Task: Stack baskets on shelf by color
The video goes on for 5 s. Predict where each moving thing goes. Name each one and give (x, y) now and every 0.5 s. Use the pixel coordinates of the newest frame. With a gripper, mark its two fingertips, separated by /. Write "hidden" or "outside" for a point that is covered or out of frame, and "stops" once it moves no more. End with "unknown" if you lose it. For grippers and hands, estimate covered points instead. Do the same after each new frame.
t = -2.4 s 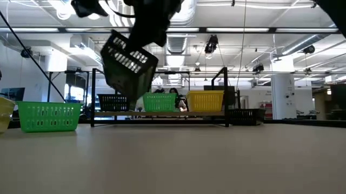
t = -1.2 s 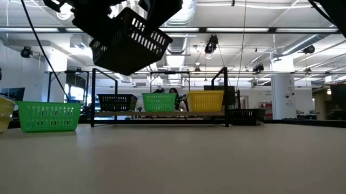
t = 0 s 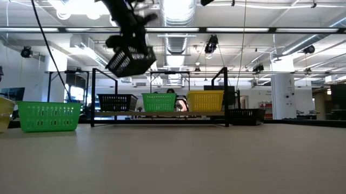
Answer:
black plastic basket: (130, 61) (126, 73) (122, 85) (121, 91) (122, 91) (123, 85) (118, 86) (117, 91) (119, 101) stops
left gripper: (144, 54)/(147, 53) (141, 68)/(143, 67) (137, 82)/(140, 81) (138, 89)/(141, 89) (135, 84)/(143, 86) (137, 80)/(140, 80) (133, 84)/(136, 84) (132, 86)/(136, 86) (134, 83)/(142, 82) (136, 69)/(142, 69) (139, 42)/(143, 42)
right gripper: (202, 6)/(205, 5) (219, 6)/(222, 5) (236, 5)/(238, 5) (244, 2)/(247, 1) (240, 3)/(242, 2) (240, 3)/(242, 3) (240, 3)/(242, 3) (240, 2)/(242, 2) (240, 2)/(242, 1) (239, 1)/(241, 1) (240, 15)/(242, 14)

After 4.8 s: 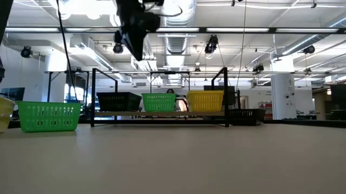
green plastic basket: (49, 116) (49, 116) (49, 116) (49, 116) (51, 116) (87, 83) (151, 45) (168, 69) (162, 84) (157, 92) (157, 100)
left gripper: (138, 60)/(142, 60) outside outside (33, 74)/(38, 75) (37, 107)/(42, 109) (79, 69)/(82, 70) (142, 26)/(146, 26) (165, 62)/(167, 62) (158, 81)/(160, 81) (153, 83)/(155, 84) (156, 63)/(159, 64)
right gripper: (238, 1)/(241, 1) (246, 40)/(249, 40) (245, 65)/(248, 67) (229, 53)/(232, 57) (221, 26)/(223, 29) (220, 7)/(222, 11) (226, 3)/(228, 6) (230, 1)/(232, 2) outside outside outside

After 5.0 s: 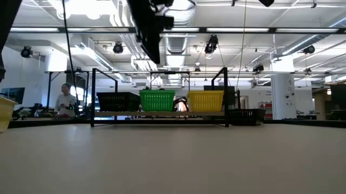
left gripper: (156, 63)/(159, 64) (144, 14)/(150, 3) (78, 17)/(84, 5) outside outside outside outside outside outside outside outside
right gripper: outside (252, 65)/(255, 66) (245, 74)/(249, 78) (244, 73)/(248, 77) (244, 74)/(248, 77) (244, 74)/(248, 77) (244, 75)/(248, 77) (245, 75)/(248, 77) (245, 75)/(248, 77) (251, 76)/(254, 77) (259, 77)/(263, 78)

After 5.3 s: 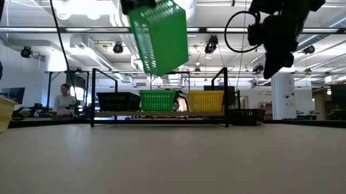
green plastic basket: (160, 37) (157, 61) (155, 79) (156, 87) (160, 96) stops
left gripper: (151, 8)/(155, 6) (150, 50)/(152, 50) (150, 72)/(152, 73) (153, 74)/(156, 74) (158, 74)/(163, 72) (157, 83)/(161, 84) (159, 79)/(162, 79) (161, 50)/(168, 45) (159, 40)/(167, 30) (156, 37)/(164, 26) (152, 33)/(160, 22)
right gripper: (264, 77)/(268, 79) (267, 67)/(272, 72) (261, 61)/(267, 66) (259, 61)/(266, 66) (259, 61)/(266, 66) (259, 61)/(266, 66) (261, 61)/(267, 65) (267, 60)/(272, 64) (251, 81)/(255, 83) (250, 102)/(253, 102) (251, 114)/(254, 114)

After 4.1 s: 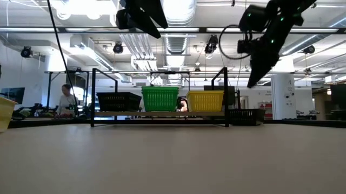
black plastic basket: (245, 117) (245, 117) (239, 113) (224, 102) (210, 92) (159, 103) (109, 115) (98, 117) (99, 114) (107, 91) (134, 46)
left gripper: (159, 38)/(167, 28) (155, 36)/(163, 25) (151, 32)/(159, 20) (147, 23)/(153, 12) (143, 14)/(146, 4) (118, 21)/(118, 6) (93, 28)/(90, 8) (91, 70)/(97, 70) (95, 109)/(104, 114) (110, 79)/(113, 81) (132, 37)/(135, 37)
right gripper: (247, 87)/(250, 88) (251, 105)/(254, 106) (248, 111)/(251, 112) (237, 96)/(241, 98) (226, 82)/(230, 85) (209, 66)/(212, 69) (192, 50)/(195, 54) (241, 37)/(244, 40) (272, 30)/(275, 34) (269, 28)/(271, 32) (251, 28)/(252, 35)

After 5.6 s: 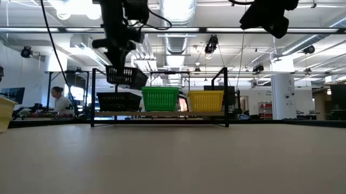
black plastic basket: (119, 101) (120, 101) (124, 101) stops
black plastic basket: (119, 103) (120, 103) (124, 103) stops
black plastic basket: (126, 78) (123, 89) (125, 96) (126, 99) stops
left gripper: (118, 75)/(121, 75) (115, 85)/(118, 86) (121, 90)/(123, 90) (135, 90)/(139, 89) (154, 88)/(158, 88) (165, 91)/(168, 92) (167, 93)/(169, 95) (175, 93)/(177, 94) (189, 94)/(191, 95) (197, 94)/(199, 95) (193, 94)/(195, 95)

